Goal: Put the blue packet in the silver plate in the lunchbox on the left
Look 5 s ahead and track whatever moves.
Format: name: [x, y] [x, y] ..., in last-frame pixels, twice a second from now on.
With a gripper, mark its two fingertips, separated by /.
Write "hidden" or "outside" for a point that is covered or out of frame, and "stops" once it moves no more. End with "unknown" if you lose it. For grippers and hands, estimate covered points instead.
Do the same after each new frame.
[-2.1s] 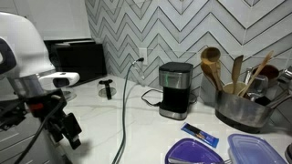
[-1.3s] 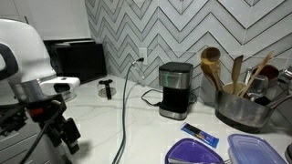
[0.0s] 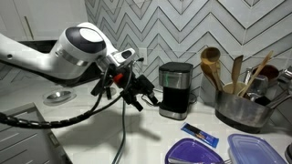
gripper: [156, 103]/[142, 110] [170, 112]/[156, 117] [172, 111]/[158, 116] [180, 113]/[165, 117] [185, 119]/[169, 123] [186, 125]/[175, 126] [189, 125]/[177, 127] [190, 128]/[180, 129] [189, 130]/[182, 130] [188, 130]/[184, 130] [185, 128]/[185, 128]

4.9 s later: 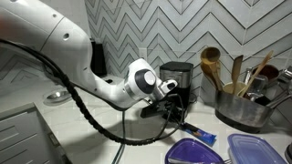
blue snack packet: [198, 133] [190, 127] [170, 116] [149, 105] [124, 98] [118, 95] [107, 80] [86, 79] [65, 77] [50, 77] [48, 80]
gripper: [185, 128]/[185, 129] [179, 121]/[179, 121] [166, 115]/[166, 115] [141, 100]/[141, 100] [114, 95]/[113, 96] [111, 95]/[111, 95] [96, 76]/[96, 76] [65, 69]/[65, 69] [45, 72]/[44, 72] [43, 74]/[42, 74] [35, 78]/[35, 78]

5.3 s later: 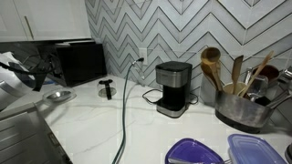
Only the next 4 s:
blue snack packet: [46, 82] [50, 86] [53, 89] [58, 91] [61, 93] [61, 94] stops
gripper: [39, 82]/[39, 82] [46, 88]/[46, 88] [53, 89]/[53, 89] [54, 90]/[54, 90] [56, 92]/[56, 92] [57, 89]/[56, 94] [50, 75]/[50, 89] [43, 69]/[39, 83] [46, 71]/[35, 85]

